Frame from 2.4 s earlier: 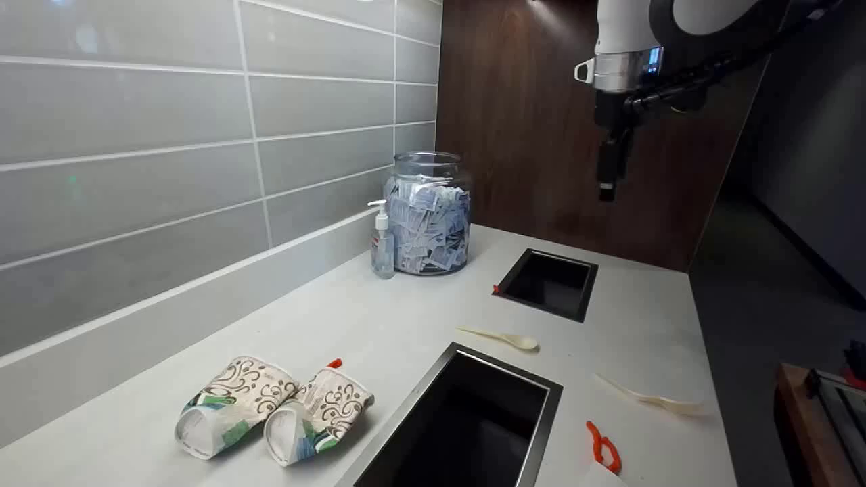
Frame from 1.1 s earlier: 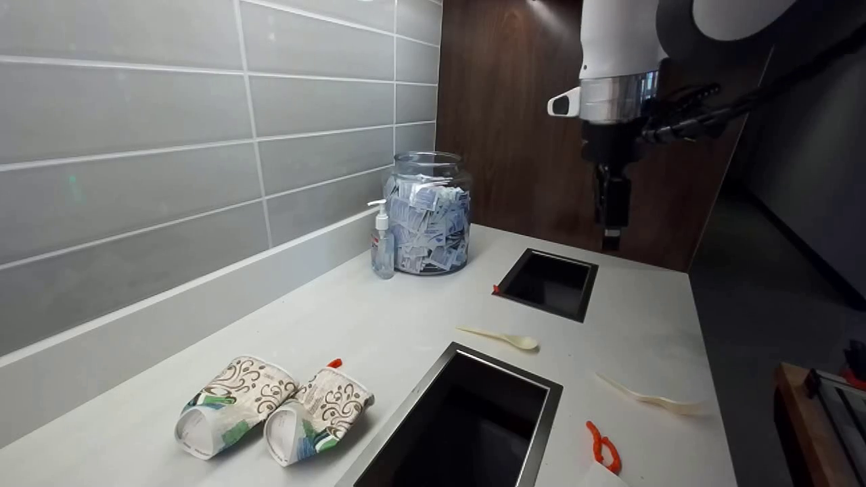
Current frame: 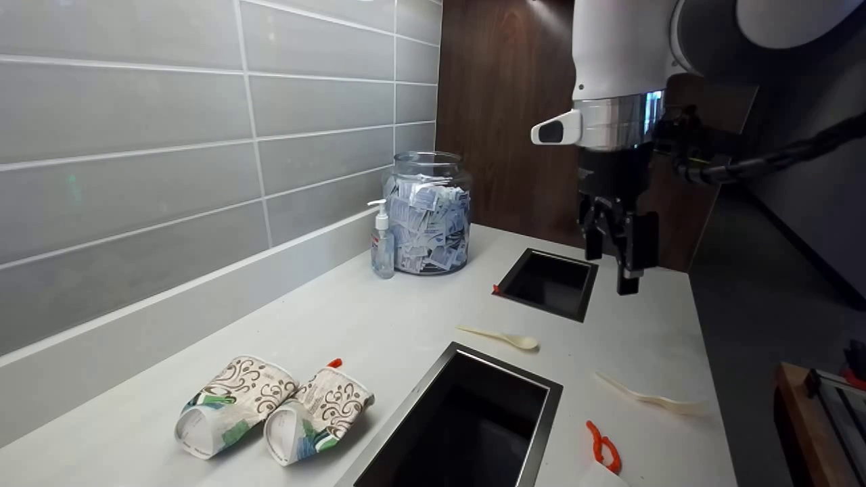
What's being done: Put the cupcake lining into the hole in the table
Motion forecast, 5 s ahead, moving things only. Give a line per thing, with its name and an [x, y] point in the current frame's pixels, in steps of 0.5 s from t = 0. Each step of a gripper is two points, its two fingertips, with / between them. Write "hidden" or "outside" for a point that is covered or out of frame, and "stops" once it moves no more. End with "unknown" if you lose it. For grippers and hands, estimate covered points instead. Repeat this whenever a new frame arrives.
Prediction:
gripper: [594, 259]/[625, 290] [584, 333]/[653, 382] [588, 388]/[683, 441] [591, 401]/[692, 453] [603, 458]/outside [605, 469]/outside [612, 479]/outside outside outside outside outside

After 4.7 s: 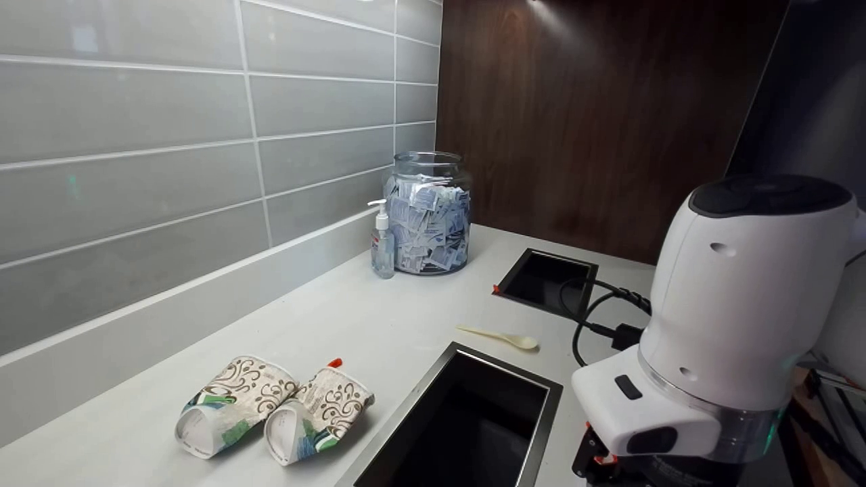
white paper lining: hidden hidden hidden hidden hidden [607, 472] [605, 444] [609, 436] [615, 444] [621, 452] [621, 452]
gripper: outside outside outside outside outside [606, 459]/[608, 460] [601, 423]/[602, 423] [604, 413]/[605, 414] [595, 407]/[624, 423] [585, 396]/[656, 435] [577, 407]/[654, 453]

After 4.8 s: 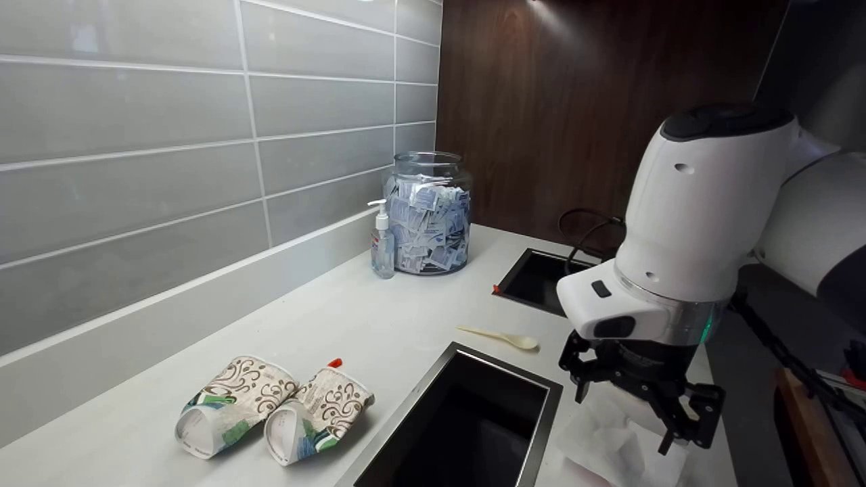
white paper lining: [621, 452] [621, 452] [621, 452] [621, 452] [621, 452] [619, 452] [603, 448] [588, 445] stops
gripper: [582, 400]/[658, 444] [572, 413]/[648, 461] [575, 419]/[651, 467] [574, 413]/[645, 460] [570, 421]/[641, 468] [563, 425]/[632, 472] [559, 426]/[627, 473] [558, 429]/[592, 454] [562, 432]/[585, 449] stops

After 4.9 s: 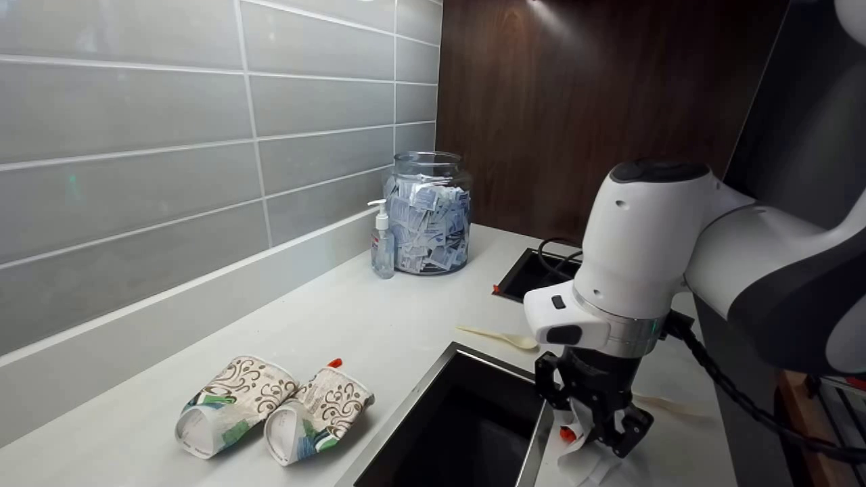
white paper lining: [591, 448] [587, 445] [584, 439] [579, 433] [569, 428] [541, 413] [513, 398] [495, 407] [489, 446] [483, 482] [483, 482]
orange-red looped scrap: [571, 434] [567, 432] [562, 429] [556, 425] [547, 420] [520, 403] [493, 385] [479, 376] hidden hidden hidden
gripper: [564, 434]/[581, 446] [561, 429]/[577, 441] [554, 420]/[569, 431] [553, 420]/[563, 427] [545, 414]/[555, 422] [522, 398]/[532, 406] [491, 377]/[501, 385] [465, 366]/[489, 385] [449, 351]/[499, 392] [468, 345]/[509, 392] [506, 347]/[533, 399]

